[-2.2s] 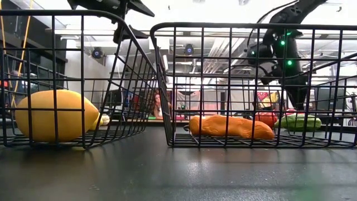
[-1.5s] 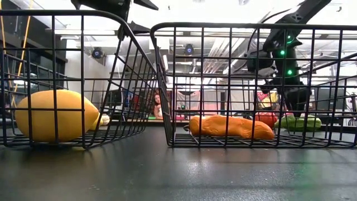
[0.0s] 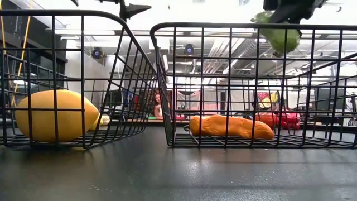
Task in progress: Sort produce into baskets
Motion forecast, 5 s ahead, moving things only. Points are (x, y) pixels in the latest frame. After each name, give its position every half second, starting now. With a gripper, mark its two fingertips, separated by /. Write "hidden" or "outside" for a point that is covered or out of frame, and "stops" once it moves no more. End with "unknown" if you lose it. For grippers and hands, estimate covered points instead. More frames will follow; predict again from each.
green bitter gourd: (277, 32) (239, 82) (209, 121) stops
dark red chili pepper: hidden hidden hidden hidden hidden hidden hidden (90, 69) (55, 46) hidden hidden
left gripper: (153, 0)/(151, 7) (115, 17)/(115, 32) (73, 51)/(85, 64) (68, 94)/(86, 98) (74, 111)/(92, 115) (78, 109)/(92, 112) (81, 103)/(91, 105) (86, 68)/(94, 67) (51, 37)/(60, 36) (8, 32)/(27, 34) outside
right gripper: (270, 25)/(282, 29) (254, 23)/(261, 35) (238, 25)/(242, 42) (225, 42)/(229, 53) (222, 44)/(227, 56) (223, 45)/(227, 57) (223, 45)/(227, 57) (223, 44)/(227, 56) (226, 39)/(229, 54) (227, 36)/(229, 52) (224, 3)/(227, 28)

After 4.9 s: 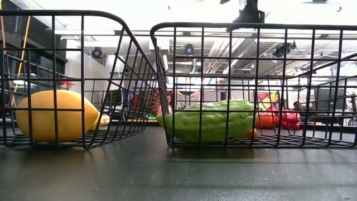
yellow lemon: (57, 116) (57, 116) (57, 116) (67, 116) (70, 117) stops
left gripper: outside outside outside outside outside outside (162, 0)/(159, 3) (199, 0)/(198, 10) outside outside outside
right gripper: (220, 3)/(225, 31) (237, 0)/(233, 16) (234, 0)/(233, 9) (234, 0)/(232, 8) (233, 0)/(231, 7) outside outside outside outside outside outside

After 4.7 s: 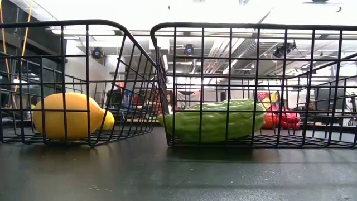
green bitter gourd: (214, 121) (214, 121) (211, 120) (204, 120) stops
dark red chili pepper: hidden hidden hidden hidden hidden (278, 123) (282, 125) stops
black wire basket: (259, 86) (259, 86) (257, 86) (251, 85) stops
left gripper: outside outside outside outside outside outside outside outside (162, 2)/(158, 17) (159, 5)/(154, 22) (157, 4)/(153, 22)
right gripper: outside outside outside outside outside (245, 0)/(261, 17) (240, 34)/(256, 41) (241, 62)/(257, 62) (249, 82)/(266, 82) (252, 98)/(271, 100) (253, 108)/(275, 109)

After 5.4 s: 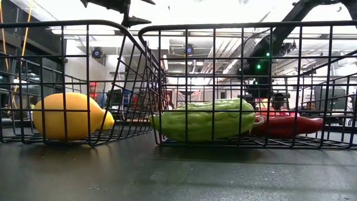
ribbed red tomato: (269, 119) (270, 119) (271, 119) (270, 119) (270, 119) (270, 119) (270, 119) (269, 119) (248, 86) (263, 42) (287, 63)
left gripper: (156, 4)/(152, 22) (156, 4)/(152, 22) (156, 3)/(152, 22) (155, 3)/(152, 22) (155, 3)/(152, 23) (155, 3)/(152, 22) (155, 2)/(152, 22) (155, 1)/(152, 21) (157, 0)/(155, 13) (158, 0)/(156, 10) outside
right gripper: (254, 116)/(277, 116) (253, 117)/(277, 117) (253, 118)/(277, 118) (255, 118)/(278, 118) (256, 119)/(280, 119) (257, 119)/(280, 119) (257, 119)/(280, 119) (257, 119)/(279, 119) (239, 82)/(262, 84) (264, 26)/(264, 40) (275, 19)/(270, 45)

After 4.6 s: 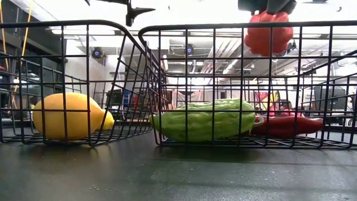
ribbed red tomato: (268, 34) (291, 70) (314, 107) (317, 118) stops
left gripper: (158, 0)/(156, 9) outside outside (128, 0)/(129, 4) (66, 73)/(85, 75) (59, 99)/(78, 103) (67, 109)/(92, 111) (72, 114)/(100, 114) (75, 116)/(104, 114) (76, 116)/(102, 115) (78, 116)/(100, 116)
right gripper: (271, 14)/(265, 31) (275, 20)/(271, 48) (280, 26)/(278, 66) (277, 8)/(268, 40) (260, 48)/(257, 50) (240, 45)/(244, 57) (227, 37)/(236, 54) (218, 29)/(230, 49) (212, 22)/(226, 43) (207, 14)/(219, 37) (202, 6)/(212, 31)

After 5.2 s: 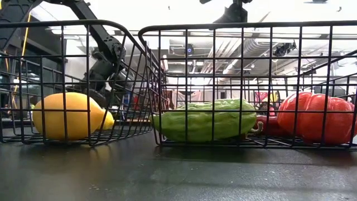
red apple: hidden hidden hidden hidden (89, 68) (124, 20) (114, 16) (109, 82) (113, 105) (118, 114) (117, 114)
left gripper: (78, 116)/(99, 116) (78, 116)/(99, 116) (78, 116)/(98, 116) (75, 107)/(94, 108) (81, 65)/(96, 71) (124, 13)/(118, 25) (116, 4)/(107, 21) (121, 5)/(105, 39) (136, 14)/(118, 47) (151, 25)/(133, 50) (147, 16)/(133, 47)
right gripper: (200, 3)/(209, 29) (196, 4)/(207, 30) (195, 6)/(207, 31) (196, 10)/(205, 33) (202, 9)/(209, 27) (208, 1)/(213, 16) (211, 0)/(213, 7) (213, 5)/(226, 25) (239, 50)/(257, 61) (272, 105)/(292, 99) (267, 113)/(295, 111)

